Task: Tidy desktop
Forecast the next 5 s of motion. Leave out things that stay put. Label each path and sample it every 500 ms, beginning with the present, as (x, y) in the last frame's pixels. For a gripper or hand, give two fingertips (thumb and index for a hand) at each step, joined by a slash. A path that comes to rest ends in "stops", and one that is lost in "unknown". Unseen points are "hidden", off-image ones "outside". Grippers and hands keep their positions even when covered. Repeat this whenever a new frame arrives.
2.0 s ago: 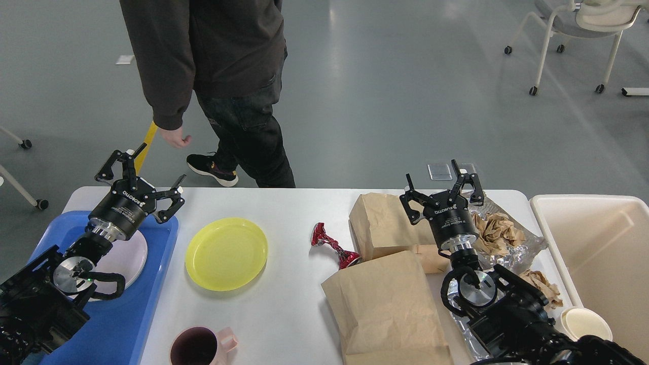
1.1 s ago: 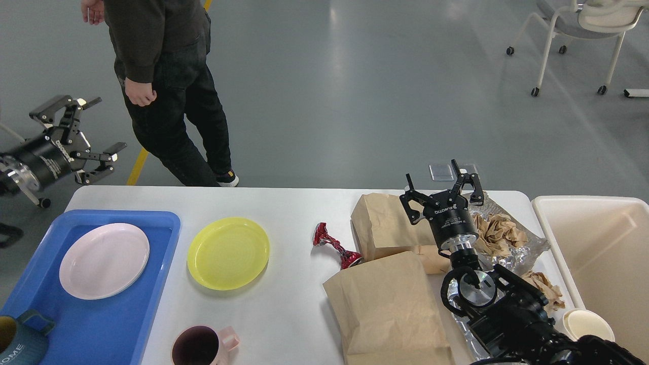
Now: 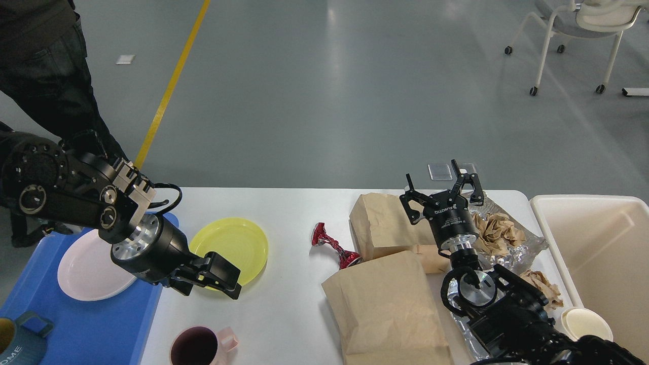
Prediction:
pink mug: (201, 351) (201, 351) (201, 351) (204, 355) (181, 300) (85, 286) (74, 342) (93, 336) (98, 334) stops
human hand on the left: outside outside outside outside outside outside (9, 70)/(5, 78) (13, 98)/(8, 106) (16, 95)/(12, 103) outside outside
robot's left gripper: (236, 283)/(192, 281) (205, 328)/(172, 319) (185, 349)/(167, 342) (183, 348)/(183, 348) (162, 284)/(162, 284) (16, 296)/(16, 296) (48, 337)/(48, 337) (76, 333)/(63, 331) (87, 295)/(49, 297) (82, 11)/(42, 26) (172, 194)/(139, 200)

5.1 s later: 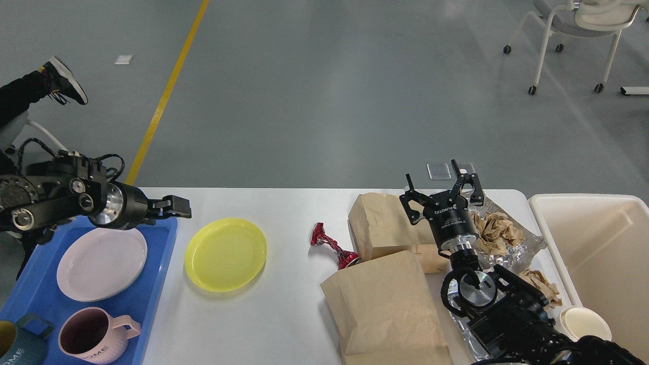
yellow plate: (226, 254) (226, 254) (226, 254) (226, 252) (226, 251) (226, 251) (226, 251) (228, 252) (230, 247) (213, 194) (119, 144)
robot's left gripper: (180, 204)/(147, 210) (216, 240)/(187, 246) (211, 247)/(183, 255) (208, 249)/(181, 257) (201, 247)/(174, 256) (190, 252)/(166, 261) (199, 255)/(179, 261) (193, 260)/(189, 262) (194, 260)/(194, 260) (177, 188)/(177, 188) (60, 145)/(60, 145)

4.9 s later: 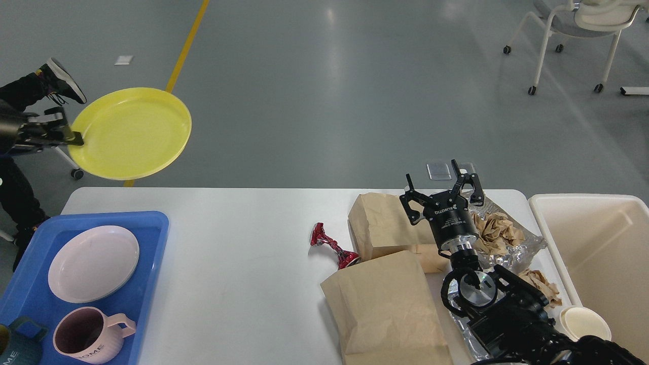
yellow plate: (130, 134) (53, 205) (68, 253) (81, 265) (92, 265) stops
robot's left gripper: (92, 133)/(92, 133) outside (20, 254)/(20, 254) (32, 266)/(29, 267) (46, 242)/(17, 252) outside outside/(63, 16) outside/(129, 40) outside/(156, 36) (138, 87)/(178, 116) (150, 150)/(188, 172)

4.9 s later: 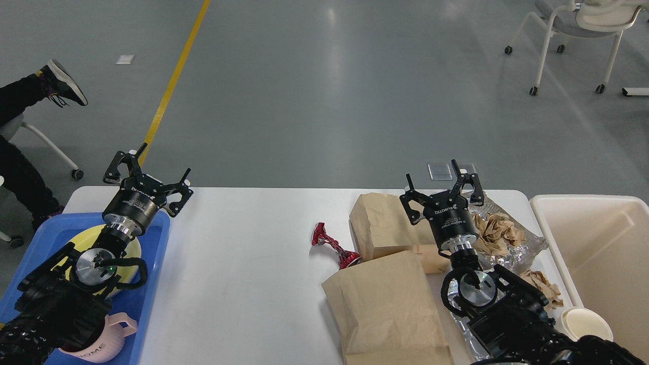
robot's left gripper: (151, 147)/(189, 170) (144, 156)/(183, 178) (137, 160)/(178, 179) stops
robot's right gripper: (450, 158)/(409, 172) (450, 159)/(409, 172) (450, 159)/(409, 172) (450, 159)/(409, 172) (450, 159)/(409, 172) (451, 159)/(410, 172) (498, 82)/(445, 93) (520, 91)/(468, 90) (533, 101)/(484, 102) (540, 101)/(491, 100) (531, 62)/(480, 68)

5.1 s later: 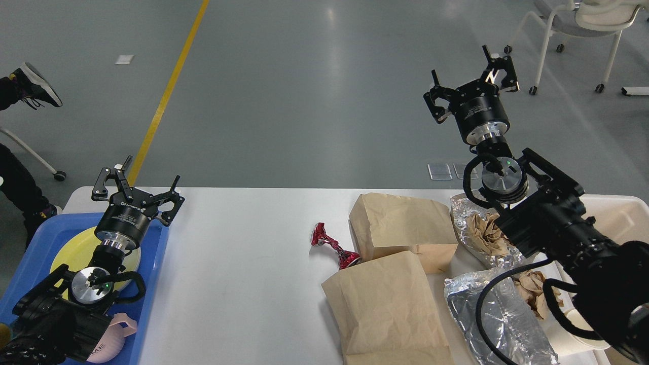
large flat brown paper bag: (386, 315) (386, 315) (386, 315) (386, 315) (386, 316) (383, 317) (387, 314) (400, 285) (483, 131) (592, 92) (637, 200)
human hand on the left: outside outside outside outside outside outside outside outside outside (42, 55)/(36, 62) (39, 41)/(33, 48)
robot's right gripper: (482, 44)/(437, 67) (446, 61)/(474, 92) (500, 115)/(555, 124) (474, 263)/(527, 266) (407, 312)/(451, 321) (391, 322)/(432, 333) (409, 335)/(409, 335) (411, 320)/(411, 320) (490, 161)/(490, 161) (618, 65)/(618, 65) outside

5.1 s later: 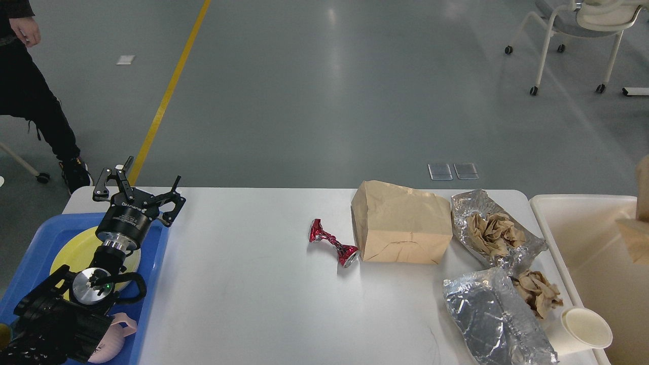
large flat brown paper bag: (643, 221) (617, 260) (591, 276) (580, 281) stops
boxy brown paper bag: (401, 224) (401, 224) (401, 224) (401, 224) (401, 224) (401, 224) (401, 225) (393, 237) (408, 217) (480, 62) (606, 170)
human hand on the left: (39, 39)/(32, 46) outside outside (69, 6)/(62, 11) (115, 10)/(107, 15) (183, 24)/(177, 31) (173, 9)/(167, 14) outside outside outside outside
robot's right gripper: outside (638, 265)/outside (601, 235)/(648, 247) (525, 147)/(577, 152) (406, 161)/(454, 161) (401, 203)/(440, 204) (415, 224)/(450, 230) (423, 237)/(423, 237) (440, 212)/(440, 212) (535, 19)/(535, 19) outside

